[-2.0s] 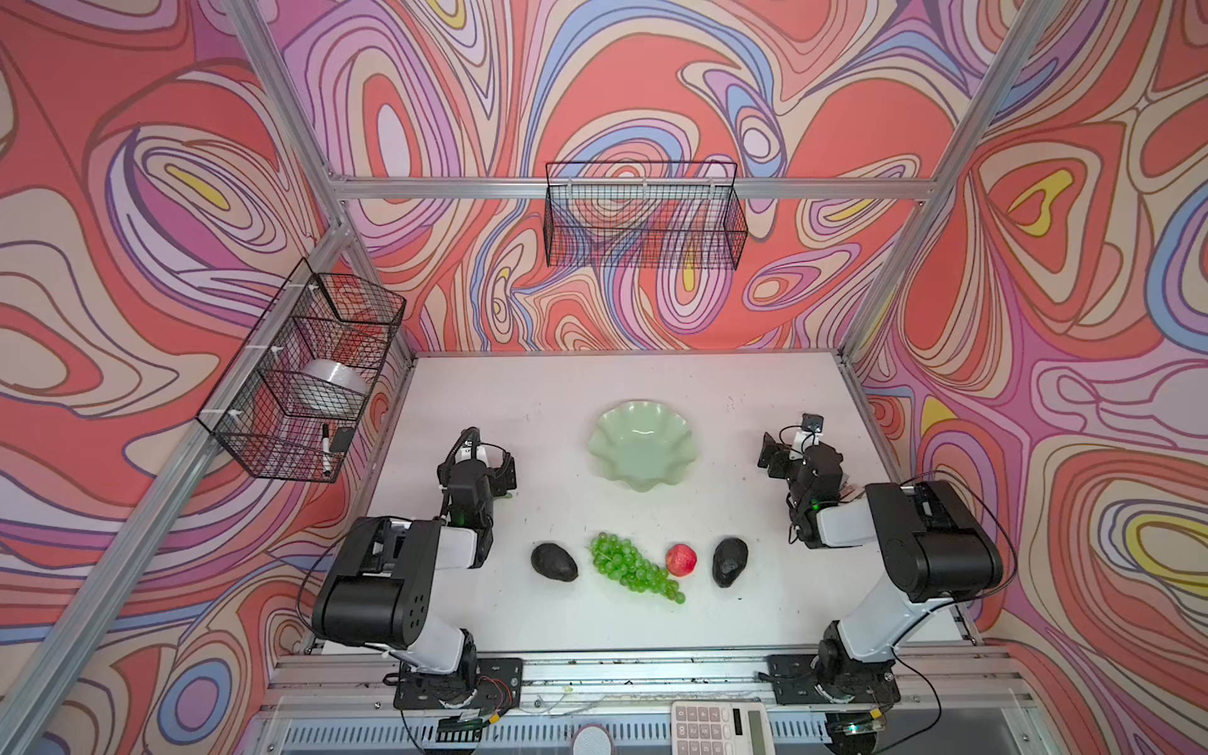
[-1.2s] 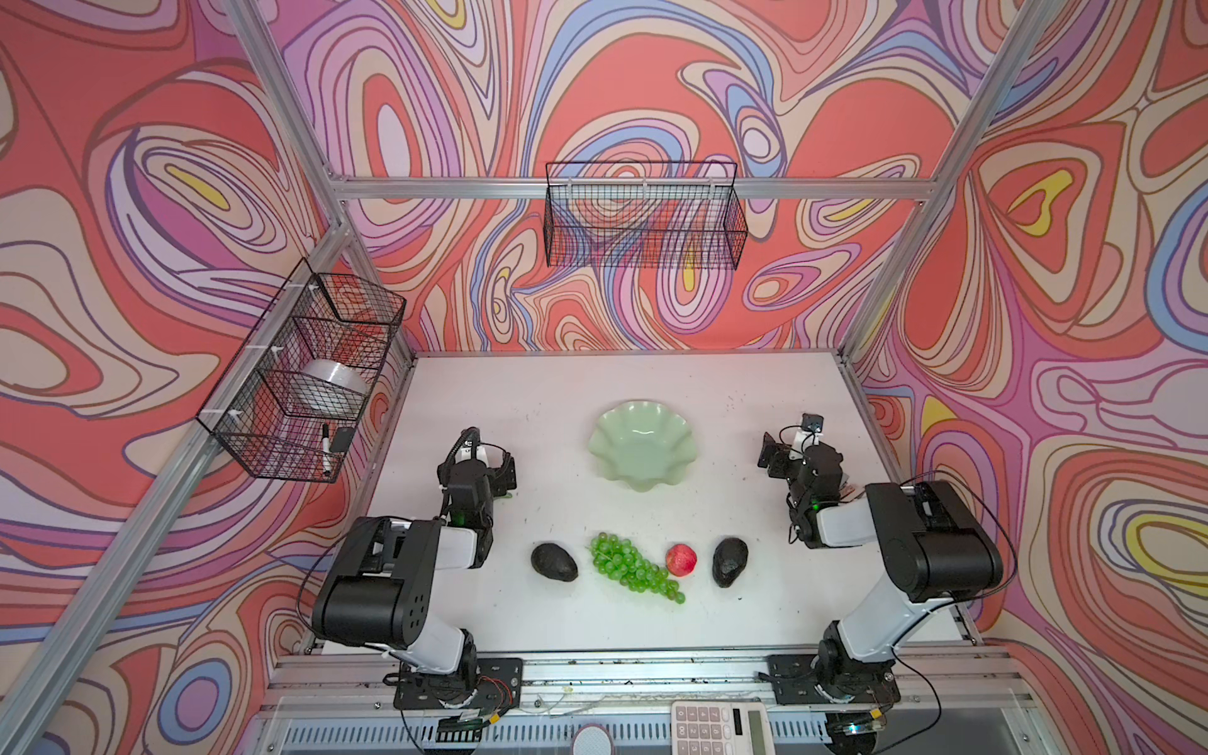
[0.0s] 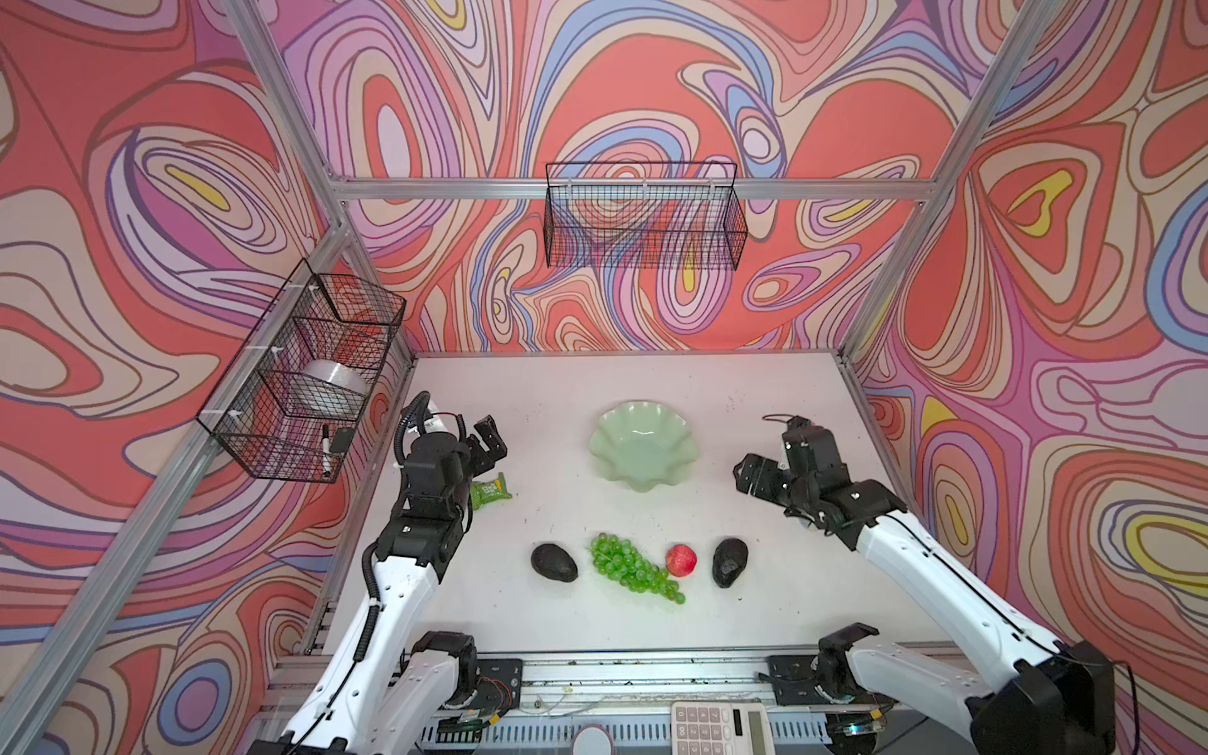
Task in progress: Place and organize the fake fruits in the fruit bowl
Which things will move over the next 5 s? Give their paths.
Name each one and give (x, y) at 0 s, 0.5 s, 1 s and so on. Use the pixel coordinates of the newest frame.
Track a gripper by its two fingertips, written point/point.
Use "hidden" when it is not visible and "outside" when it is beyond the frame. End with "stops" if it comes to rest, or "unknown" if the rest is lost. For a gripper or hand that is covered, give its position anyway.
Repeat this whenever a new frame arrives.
dark avocado: (729, 561) (729, 561) (729, 562) (713, 495) (638, 425) (640, 432) stops
robot's left gripper: (445, 441)/(491, 419) (450, 446)/(495, 425) (450, 449)/(495, 428) (446, 452)/(492, 430) (445, 470)/(490, 446) (451, 484)/(497, 460) (464, 516)/(505, 491) (495, 562)/(532, 537) (525, 574)/(565, 550) (534, 569)/(571, 547) (544, 544)/(569, 532)
robot's right gripper: (737, 469)/(776, 482) (712, 547)/(754, 562) (712, 552)/(743, 563) (702, 482)/(728, 488) (625, 419)/(649, 417) (631, 432)/(653, 430) (628, 435)/(649, 433) (627, 403)/(666, 400) (650, 385)/(692, 383) (661, 392)/(703, 390) (664, 397)/(706, 395)

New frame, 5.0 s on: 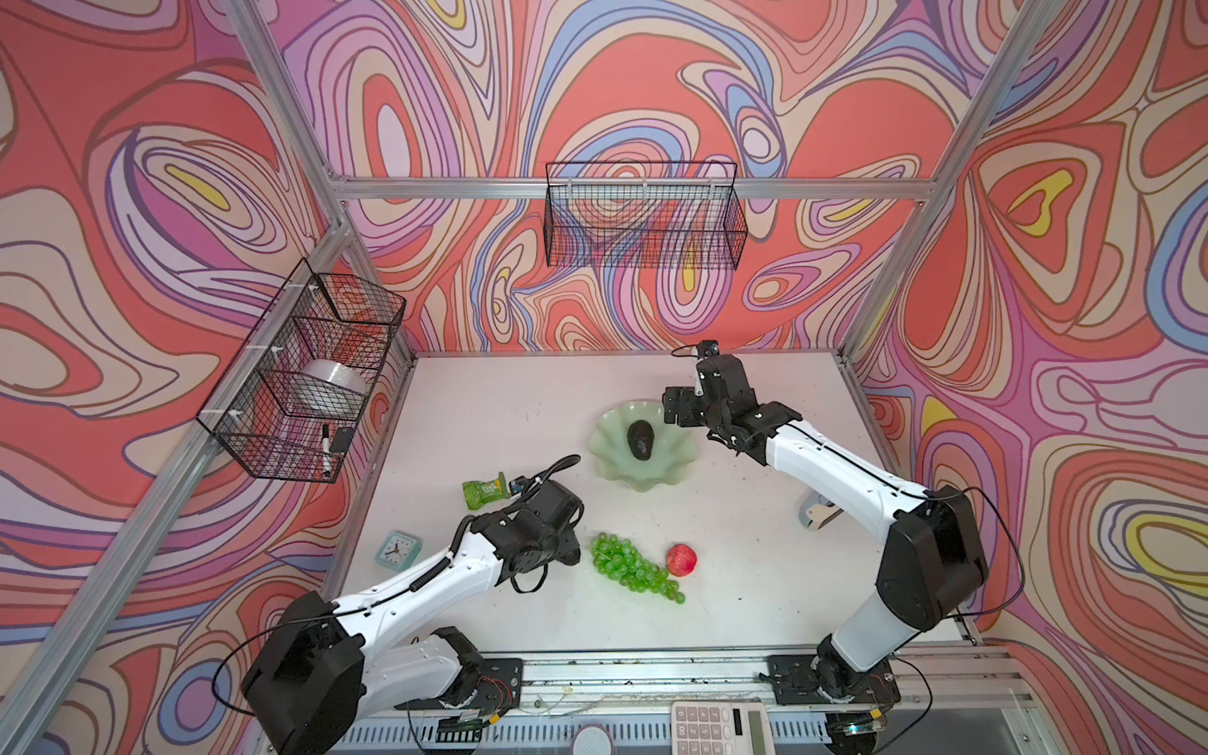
dark avocado: (559, 547) (604, 438) (619, 455) (621, 462) stops
small red apple: (679, 559) (679, 559) (679, 559) (679, 559) (679, 559) (679, 559) hidden hidden (679, 501) (682, 429) (667, 442)
robot's left gripper: (544, 544)/(569, 532) (592, 429)/(619, 424) (607, 447)/(632, 443) (609, 458)/(633, 452) (610, 456)/(640, 448) (588, 429)/(625, 418) (503, 434)/(552, 417) (451, 472)/(503, 448) (446, 481)/(498, 457) (451, 486)/(502, 461) (449, 491)/(500, 466)
robot's right gripper: (664, 397)/(706, 395) (688, 412)/(732, 413) (711, 431)/(757, 434) (709, 438)/(754, 443) (706, 445)/(749, 451) (677, 538)/(719, 539) (666, 560)/(704, 563) (668, 557)/(688, 559) (675, 495)/(694, 497) (672, 420)/(690, 422) (658, 436)/(674, 437)

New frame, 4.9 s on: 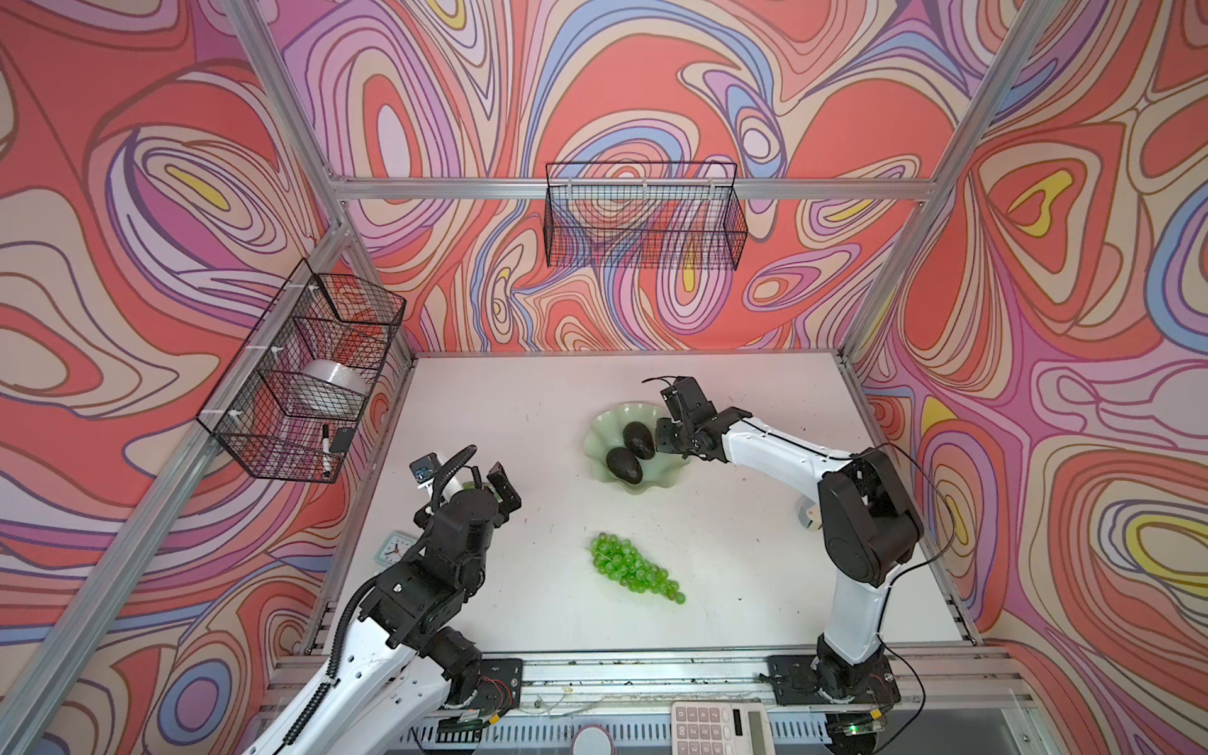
green grape bunch: (634, 566) (634, 566) (634, 566) (634, 566) (634, 566) (634, 566) (627, 563) (616, 516) (623, 442) (630, 440) (633, 449)
robot's right gripper: (659, 436)/(676, 436) (654, 436)/(677, 437) (657, 444)/(686, 441) (608, 542)/(633, 518) (601, 561)/(623, 536) (601, 559)/(614, 544) (597, 545)/(603, 539) (594, 499)/(598, 496) (613, 402)/(618, 400) (624, 422)/(630, 421) (618, 418)/(630, 417)

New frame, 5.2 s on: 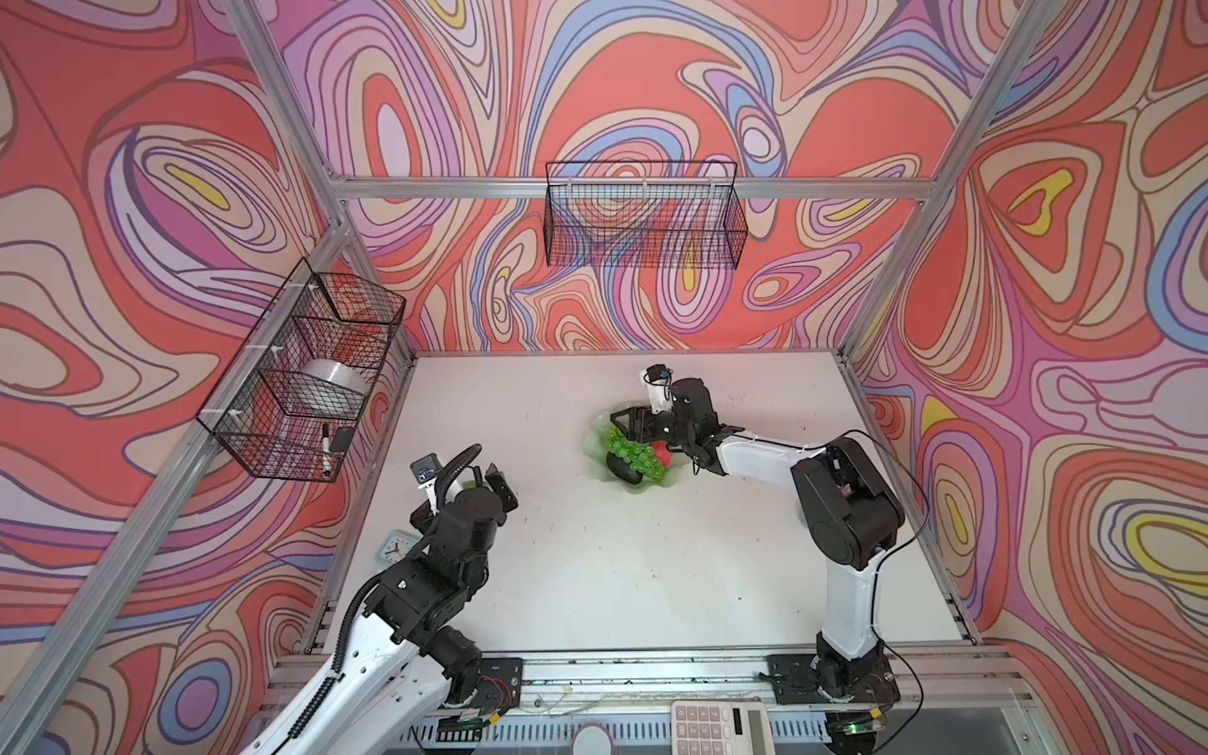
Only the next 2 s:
robot's left gripper: (441, 493)/(493, 468) (442, 455)/(498, 441) (438, 483)/(487, 474) (455, 469)/(501, 464) (455, 461)/(501, 456)
robot's right gripper: (611, 417)/(630, 414) (665, 375)/(697, 371) (773, 438)/(817, 447) (770, 444)/(813, 451) (770, 433)/(812, 440)

